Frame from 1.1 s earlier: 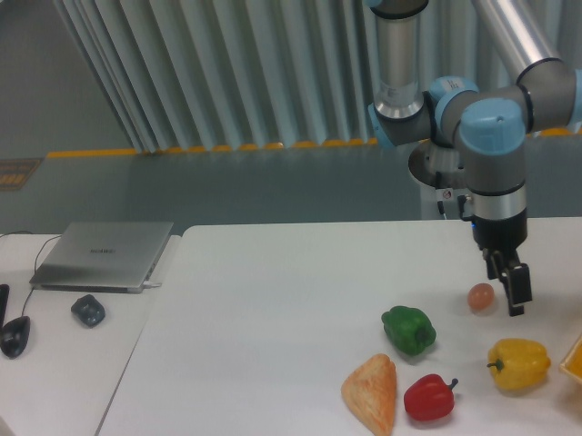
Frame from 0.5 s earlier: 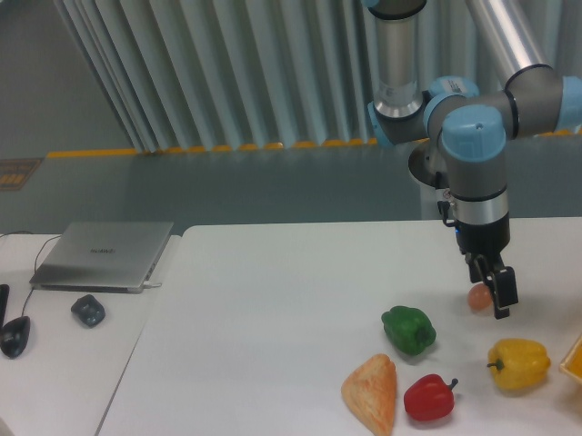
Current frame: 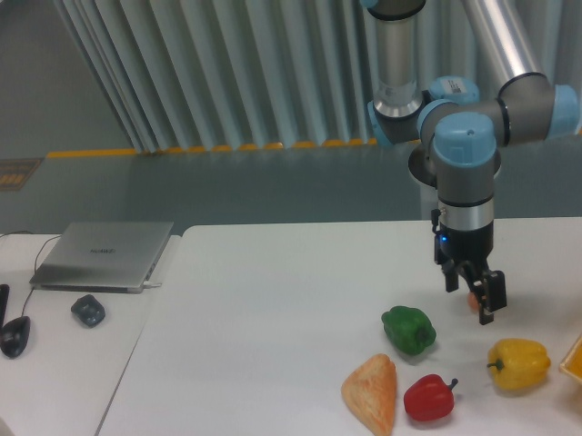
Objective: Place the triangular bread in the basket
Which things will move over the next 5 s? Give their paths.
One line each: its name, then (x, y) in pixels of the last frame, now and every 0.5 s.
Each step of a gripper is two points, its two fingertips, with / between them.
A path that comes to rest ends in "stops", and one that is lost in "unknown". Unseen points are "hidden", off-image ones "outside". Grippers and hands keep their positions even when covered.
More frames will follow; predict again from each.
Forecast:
triangular bread: (372, 393) (372, 393) (372, 393) (372, 393) (372, 393) (372, 393) (373, 395) (372, 393) (370, 379) (391, 350) (428, 321)
gripper: (488, 321)/(458, 291) (438, 337)/(403, 311) (401, 357)/(370, 331) (380, 373)/(349, 347) (380, 386)/(348, 360) (382, 394)/(349, 369) (380, 397)/(353, 377) (378, 394)/(366, 386) (371, 381)/(358, 373) (393, 352)/(382, 343) (425, 323)/(415, 312)

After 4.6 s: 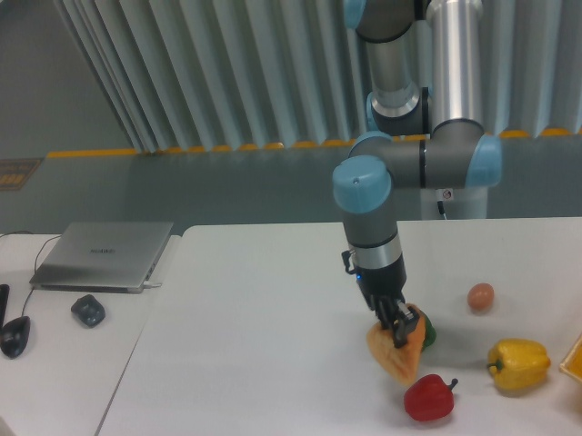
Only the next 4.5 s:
triangular bread: (397, 343) (436, 315) (479, 311) (524, 313) (558, 315) hidden hidden hidden hidden hidden
gripper: (405, 340)/(395, 330) (437, 313)/(429, 301) (481, 302)/(474, 288) (535, 301)/(528, 287) (578, 314)/(567, 301) outside outside outside outside/(579, 285) (552, 320)/(532, 282)

